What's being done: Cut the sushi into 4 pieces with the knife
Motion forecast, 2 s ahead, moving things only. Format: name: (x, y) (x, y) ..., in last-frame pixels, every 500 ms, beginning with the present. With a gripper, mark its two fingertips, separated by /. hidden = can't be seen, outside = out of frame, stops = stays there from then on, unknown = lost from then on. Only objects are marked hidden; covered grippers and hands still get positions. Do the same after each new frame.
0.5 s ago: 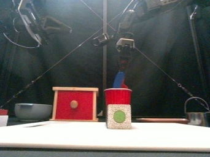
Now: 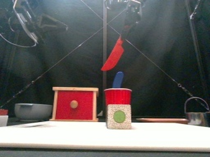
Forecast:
red plastic knife: (116, 52) (110, 33) (113, 41) (113, 48) (113, 48)
left gripper: (67, 27)/(67, 30) (67, 23)/(69, 33) (74, 25)/(76, 42) (90, 40)/(86, 51) (98, 47)/(91, 54)
right gripper: (121, 39)/(124, 40) (124, 23)/(126, 26) (131, 34)/(132, 37) (130, 40)/(131, 43) (130, 41)/(131, 44)

